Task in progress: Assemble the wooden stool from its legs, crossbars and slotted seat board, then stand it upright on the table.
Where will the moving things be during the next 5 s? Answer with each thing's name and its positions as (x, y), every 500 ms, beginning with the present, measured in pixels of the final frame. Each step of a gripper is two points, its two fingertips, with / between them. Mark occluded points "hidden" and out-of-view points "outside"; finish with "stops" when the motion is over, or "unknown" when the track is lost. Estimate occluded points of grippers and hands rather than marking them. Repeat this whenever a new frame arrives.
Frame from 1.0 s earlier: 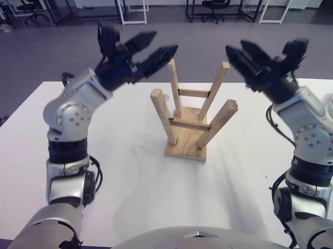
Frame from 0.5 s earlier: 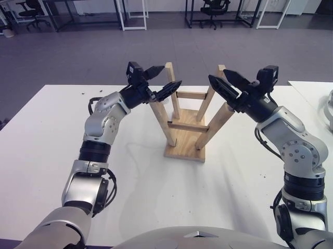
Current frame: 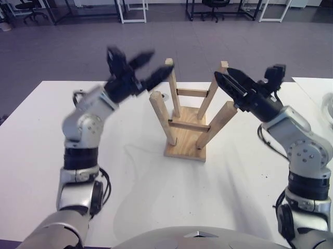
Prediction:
wooden stool: (190, 115) (189, 115) (188, 116) (185, 118) (177, 131) (173, 137) (175, 141) (178, 145) (177, 146) (177, 140) (176, 122)
left gripper: (154, 51)/(174, 65) (137, 45)/(157, 58) (120, 39)/(141, 50) (108, 46)/(129, 57) (117, 104)/(132, 122) (118, 139)/(136, 158) (116, 148)/(134, 166) (119, 149)/(132, 171) (135, 157)/(141, 180) (135, 151)/(142, 164) (122, 123)/(128, 124)
right gripper: (227, 68)/(214, 72) (224, 80)/(211, 86) (221, 93)/(208, 99) (218, 107)/(206, 115) (215, 130)/(207, 142) (219, 146)/(209, 160) (227, 151)/(217, 166) (232, 153)/(224, 170) (220, 159)/(218, 181) (220, 150)/(216, 161) (237, 111)/(232, 113)

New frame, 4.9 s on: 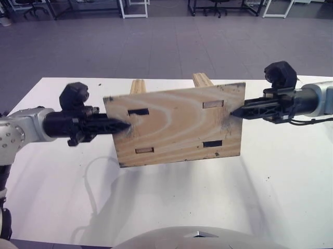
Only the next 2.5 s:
wooden stool: (176, 121) (175, 127) (174, 133) stops
left gripper: (126, 123)/(131, 126) (107, 120)/(117, 120) (87, 116)/(103, 114) (80, 112)/(99, 111) (81, 107)/(102, 109) (82, 103)/(105, 107)
right gripper: (234, 111)/(231, 114) (249, 110)/(240, 110) (264, 109)/(250, 106) (267, 106)/(249, 103) (262, 103)/(242, 102) (257, 99)/(235, 101)

